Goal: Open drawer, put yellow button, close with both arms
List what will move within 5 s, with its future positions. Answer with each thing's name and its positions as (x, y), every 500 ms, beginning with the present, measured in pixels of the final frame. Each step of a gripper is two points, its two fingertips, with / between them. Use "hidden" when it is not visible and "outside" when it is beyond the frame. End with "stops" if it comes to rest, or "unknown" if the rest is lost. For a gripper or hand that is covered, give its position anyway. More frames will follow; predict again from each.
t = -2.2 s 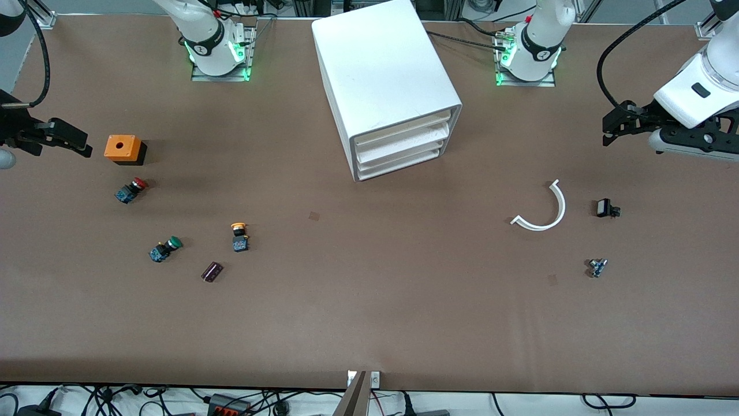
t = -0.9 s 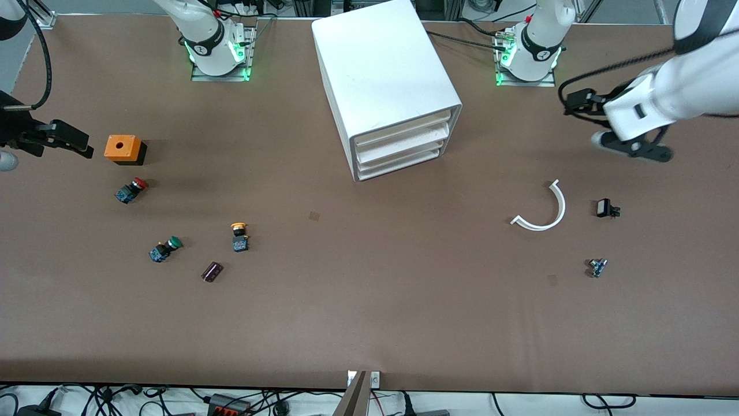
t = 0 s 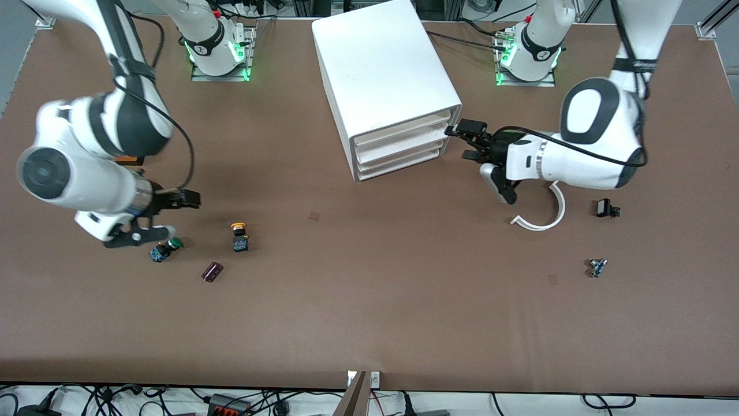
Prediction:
yellow push button: (240, 237) (240, 237) (240, 237) (240, 237) (240, 237) (239, 244) (231, 250) (270, 228) (336, 193) (398, 159) hidden
white drawer: (401, 127) (401, 127) (401, 127) (401, 128) (404, 135) (408, 145) stops
robot's left gripper: (448, 131)/(463, 153) (427, 127)/(435, 148) (416, 121)/(421, 133) (416, 126)/(417, 130) (419, 140)/(420, 144) (427, 166)/(429, 173) (436, 161)/(447, 178) (466, 160)/(495, 169) (505, 171)/(543, 178) (515, 180)/(552, 185) (514, 180)/(552, 185)
robot's right gripper: (156, 210)/(193, 205) (186, 231)/(219, 225) (212, 238)/(243, 231) (226, 239)/(256, 233) (226, 240)/(251, 235) (232, 241)/(246, 239) (228, 260)/(243, 257) (282, 230)/(299, 224) (356, 179)/(373, 173) (387, 157)/(403, 153) (398, 154)/(413, 150)

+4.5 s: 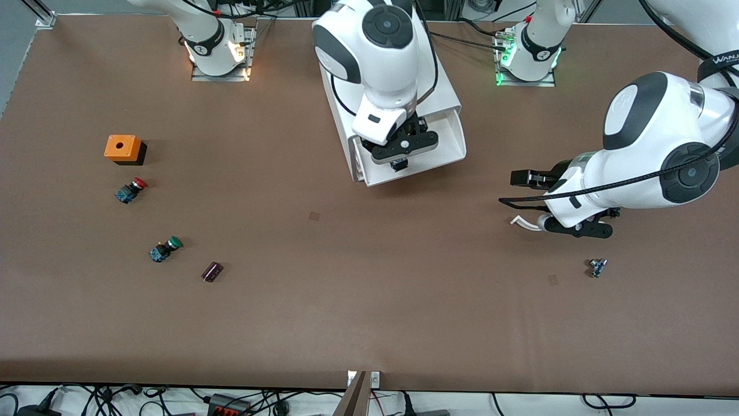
yellow push button: (398, 159) hidden hidden hidden hidden (406, 153) (405, 146) (401, 136) (398, 125) stops
white drawer: (409, 148) (409, 148) (409, 148) (409, 148) (409, 148) (409, 148) (407, 144) (405, 138) (402, 131) stops
robot's left gripper: (515, 180)/(552, 185) (514, 180)/(552, 185) (514, 180)/(552, 185) (514, 181)/(552, 185) (496, 195)/(533, 191) (431, 199)/(465, 191) (412, 180)/(445, 173) (395, 142)/(428, 134) (401, 145)/(434, 138) (458, 180)/(495, 175) (526, 179)/(566, 180)
robot's right gripper: (386, 157)/(403, 153) (398, 154)/(413, 150) (399, 154)/(414, 150) (392, 156)/(425, 149) (340, 196)/(381, 194) (213, 234)/(256, 236) (152, 233)/(197, 236) (97, 230)/(144, 235) (24, 198)/(74, 201) (9, 178)/(58, 180) (20, 166)/(68, 168)

